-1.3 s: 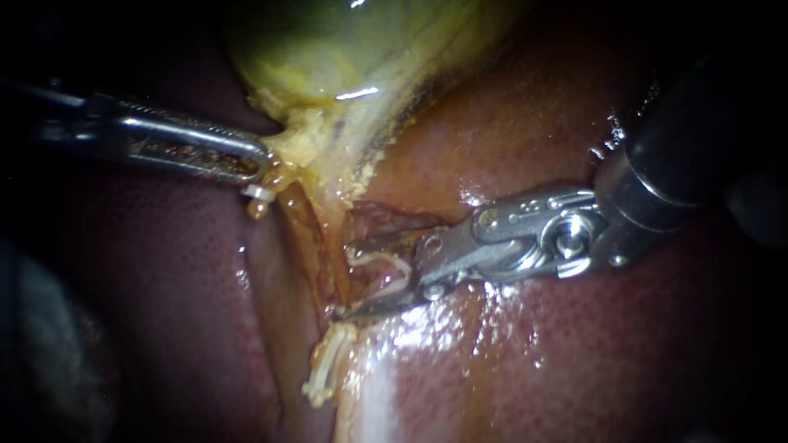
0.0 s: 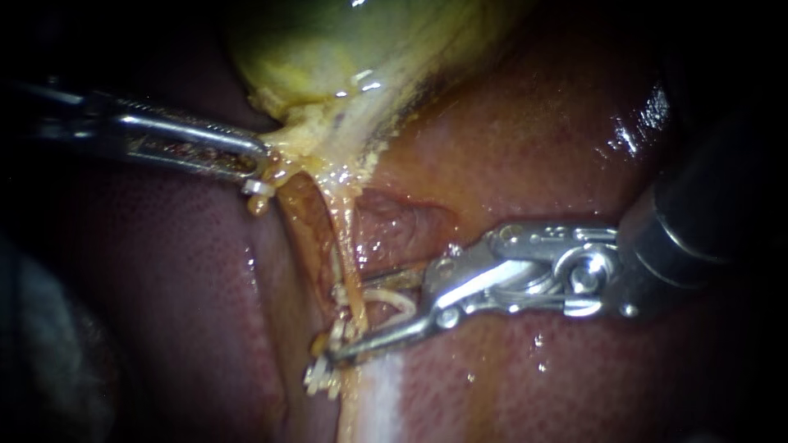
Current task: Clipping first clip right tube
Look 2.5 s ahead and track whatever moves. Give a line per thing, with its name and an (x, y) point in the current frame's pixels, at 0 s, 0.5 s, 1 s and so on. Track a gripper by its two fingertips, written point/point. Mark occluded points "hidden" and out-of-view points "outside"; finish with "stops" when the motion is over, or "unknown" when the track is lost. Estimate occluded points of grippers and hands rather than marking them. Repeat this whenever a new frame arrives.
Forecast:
white surgical clip: (367, 320) (342, 331) (329, 332) (318, 343) (320, 352) (314, 352)
right gripper: (334, 293)/(325, 358) (305, 307)/(299, 365) (291, 310)/(284, 365) (272, 319)/(268, 383) (271, 333)/(273, 391) (262, 352)/(265, 364)

